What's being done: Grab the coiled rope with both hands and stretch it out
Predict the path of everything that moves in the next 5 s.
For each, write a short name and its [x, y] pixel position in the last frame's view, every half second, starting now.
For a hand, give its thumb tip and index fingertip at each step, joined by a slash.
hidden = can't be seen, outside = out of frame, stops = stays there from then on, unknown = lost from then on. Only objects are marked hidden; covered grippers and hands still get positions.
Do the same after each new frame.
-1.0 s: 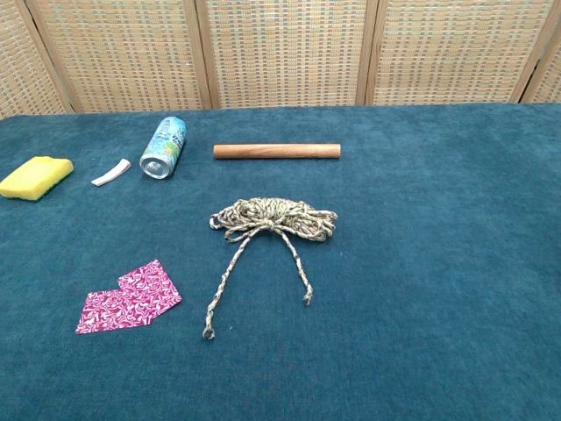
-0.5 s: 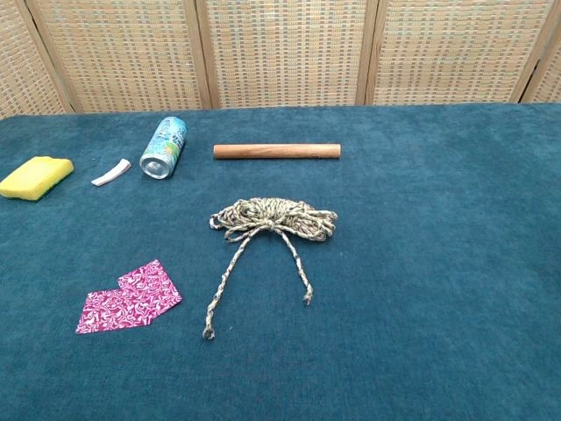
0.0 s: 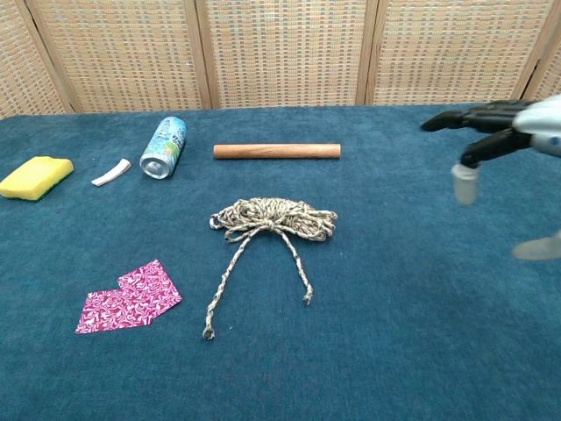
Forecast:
left robot hand: outside outside outside outside outside outside outside [33, 275]/[102, 173] [142, 293]/[188, 254] [174, 315]/[211, 288] [185, 321]/[220, 296]
right robot hand: [516, 252]/[466, 202] [362, 270]/[327, 243] [315, 290]/[289, 272] [323, 300]/[300, 284] [327, 304]/[309, 291] [315, 296]/[311, 289] [314, 284]/[311, 278] [330, 262]/[328, 256] [338, 256]/[336, 250] [345, 257]/[342, 251] [353, 258]/[350, 252]

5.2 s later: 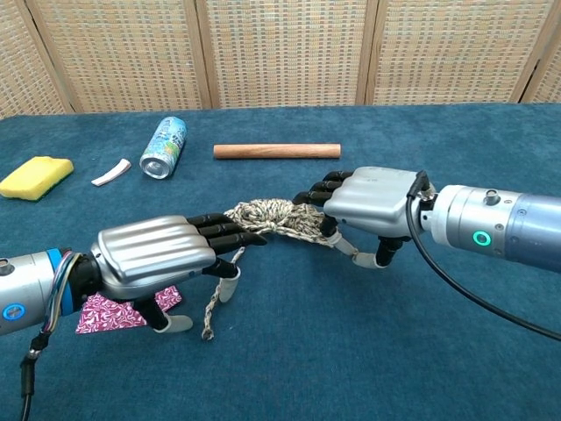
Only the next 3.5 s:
coiled beige rope: [274, 224] [279, 225] [280, 226] [280, 225] [278, 225] [273, 223] [263, 220] [258, 225]
left robot hand: [189, 323]/[224, 299] [201, 316]/[219, 304] [200, 317]/[216, 307] [201, 313]/[204, 307] [178, 287]/[181, 281] [69, 228]/[73, 221] [10, 210]/[12, 202] [0, 226]/[29, 153]
right robot hand: [356, 259]/[353, 253] [362, 258]/[360, 253] [365, 261]/[363, 254] [365, 260]/[362, 253] [370, 245]/[367, 239] [412, 227]/[411, 220] [470, 216]/[469, 210] [501, 215]/[448, 151]

